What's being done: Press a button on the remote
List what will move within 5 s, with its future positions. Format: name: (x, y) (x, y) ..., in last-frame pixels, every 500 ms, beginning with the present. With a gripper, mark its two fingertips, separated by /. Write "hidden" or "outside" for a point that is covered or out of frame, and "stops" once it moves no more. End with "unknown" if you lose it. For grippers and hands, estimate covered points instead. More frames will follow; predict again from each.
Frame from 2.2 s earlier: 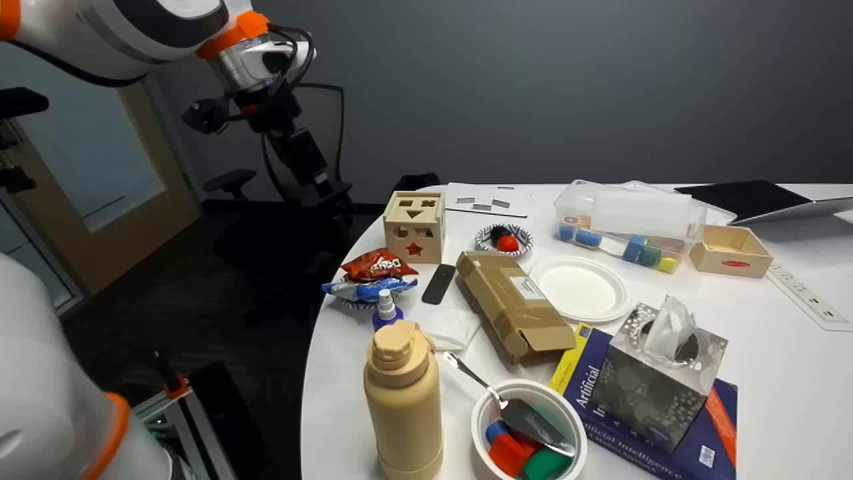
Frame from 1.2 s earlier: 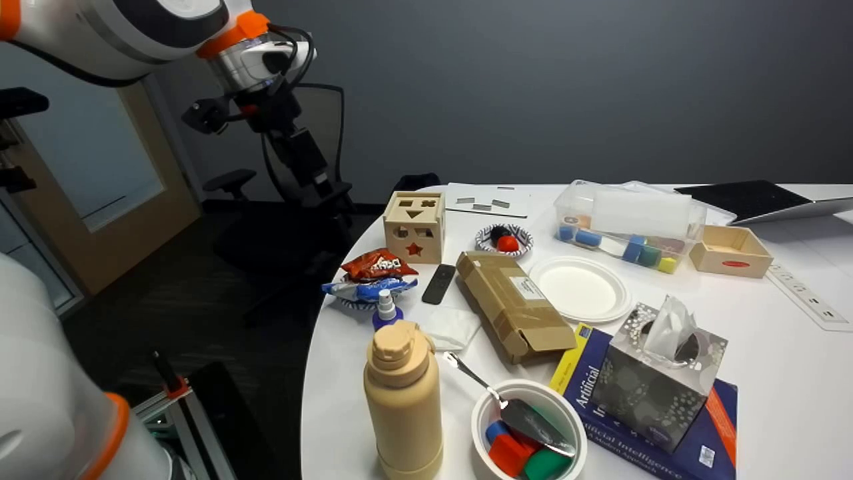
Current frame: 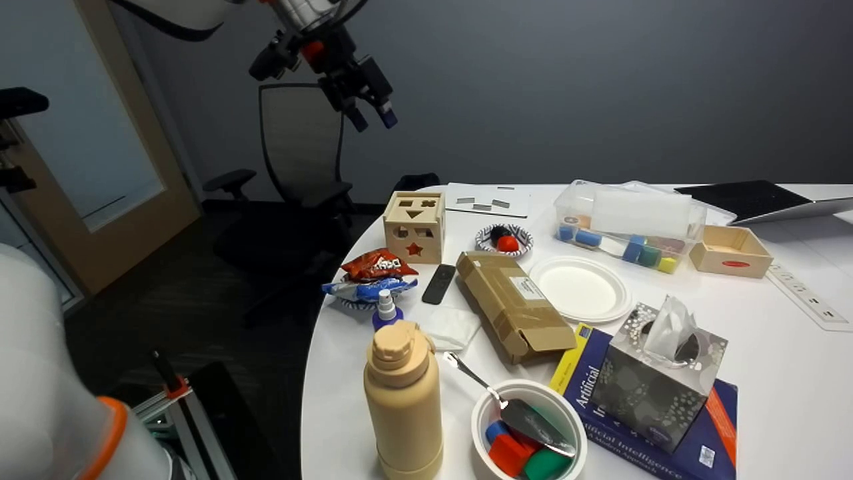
gripper: (394, 126)/(367, 130) (437, 174)/(407, 173) (451, 212)/(422, 206) (447, 240)/(418, 231) (452, 250)/(423, 240) (452, 251)/(422, 241) (439, 257)/(418, 250) (433, 259)/(429, 258) (434, 260)/(434, 260) (439, 264)/(438, 264) (442, 266)/(442, 266)

